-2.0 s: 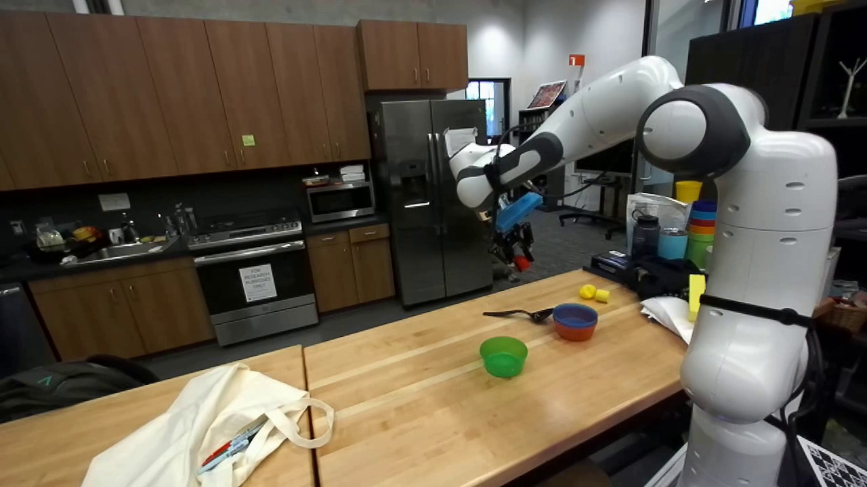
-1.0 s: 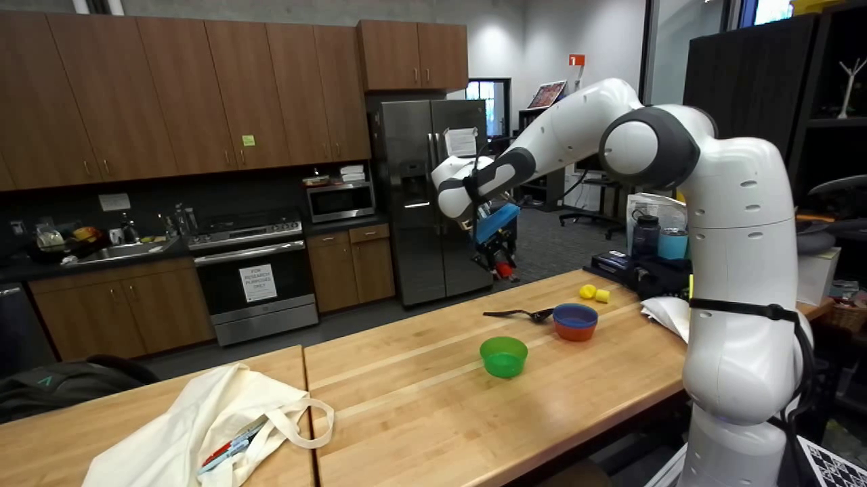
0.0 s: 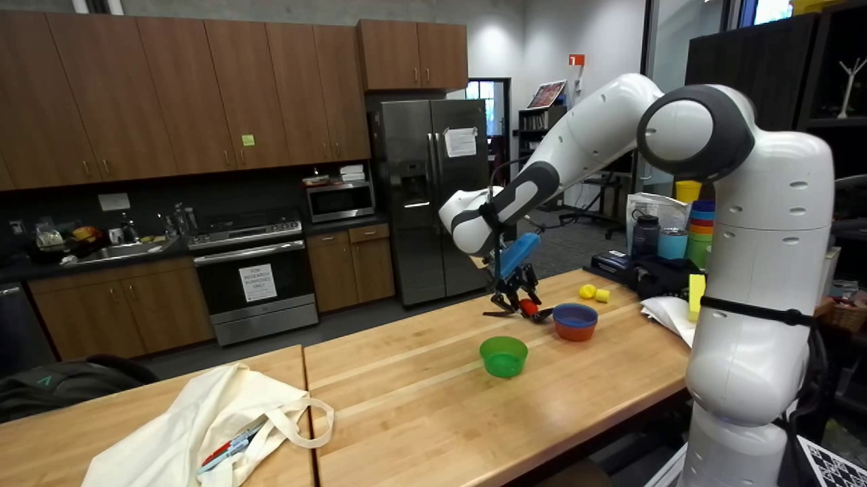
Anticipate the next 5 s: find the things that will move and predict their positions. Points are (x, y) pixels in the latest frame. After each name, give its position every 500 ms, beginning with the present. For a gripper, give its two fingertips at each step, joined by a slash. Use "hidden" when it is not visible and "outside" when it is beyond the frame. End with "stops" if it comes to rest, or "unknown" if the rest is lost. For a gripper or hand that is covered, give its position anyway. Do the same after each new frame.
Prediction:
small red toy: (528, 307) (527, 327) (520, 333) (508, 334) (506, 336) (502, 337) (497, 338) (505, 316) (518, 287) (508, 284) (501, 286)
gripper: (539, 308)/(530, 320) (537, 326)/(529, 340) (528, 330)/(521, 345) (516, 331)/(509, 346) (514, 333)/(507, 349) (512, 334)/(505, 349) (505, 334)/(498, 350) (519, 327)/(512, 341) (531, 286)/(521, 296) (514, 279)/(504, 287) (510, 288)/(500, 296)

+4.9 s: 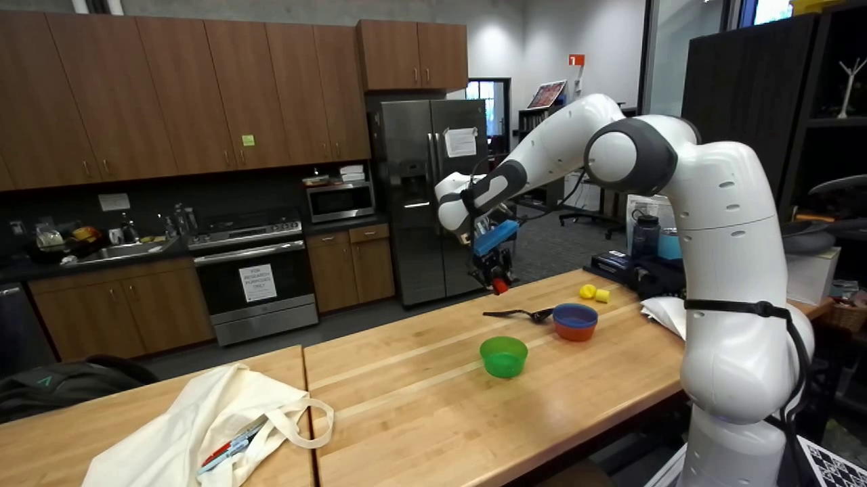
small red toy: (499, 285) (507, 289) (525, 296) (531, 309) (532, 323) (532, 325) (531, 327) (528, 329) (525, 331) stops
gripper: (510, 285)/(499, 294) (518, 290)/(507, 298) (536, 293)/(525, 301) (543, 310)/(534, 320) (542, 324)/(533, 336) (543, 326)/(535, 339) (542, 325)/(533, 338) (534, 328)/(526, 341) stops

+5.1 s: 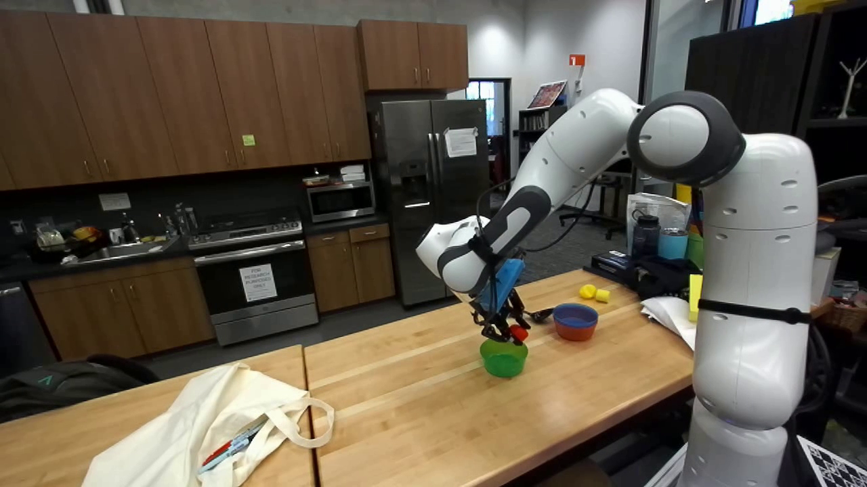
small red toy: (519, 333) (521, 332) (530, 332) (538, 334) (532, 332) (528, 329) (529, 329) (530, 330) (546, 330) (568, 323) (554, 304)
gripper: (528, 329)/(520, 343) (529, 329)/(522, 343) (539, 329)/(532, 343) (549, 331)/(542, 346) (541, 329)/(533, 344) (537, 326)/(529, 340) (536, 326)/(528, 340) (540, 327)/(532, 341) (550, 328)/(541, 341) (580, 323)/(568, 333) (564, 304)/(551, 313)

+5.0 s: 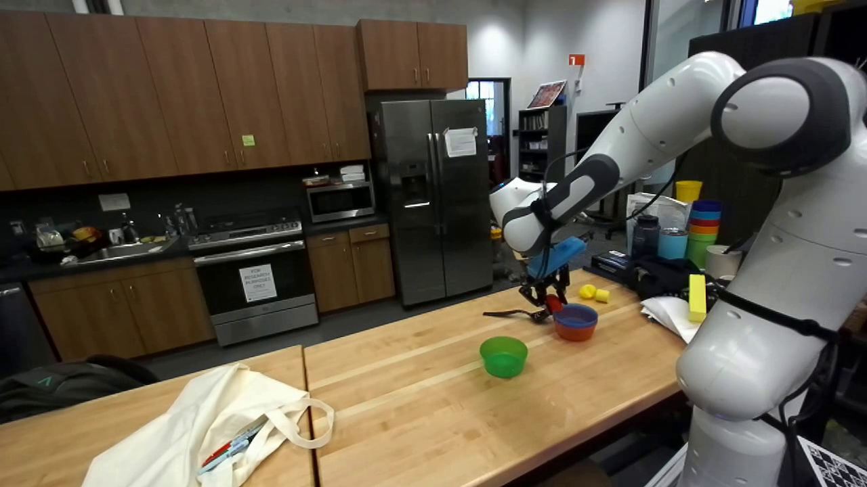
small red toy: (554, 304) (540, 314) (526, 324) (520, 331) (520, 337) (520, 343) (520, 344) (520, 344) (512, 348) (502, 352) (494, 356)
gripper: (564, 304)/(551, 313) (545, 307)/(533, 316) (533, 322)/(522, 333) (530, 331)/(520, 343) (530, 339)/(520, 352) (531, 341)/(520, 354) (531, 342)/(520, 354) (531, 341)/(520, 354) (531, 341)/(520, 354) (532, 335)/(515, 355) (533, 330)/(512, 355)

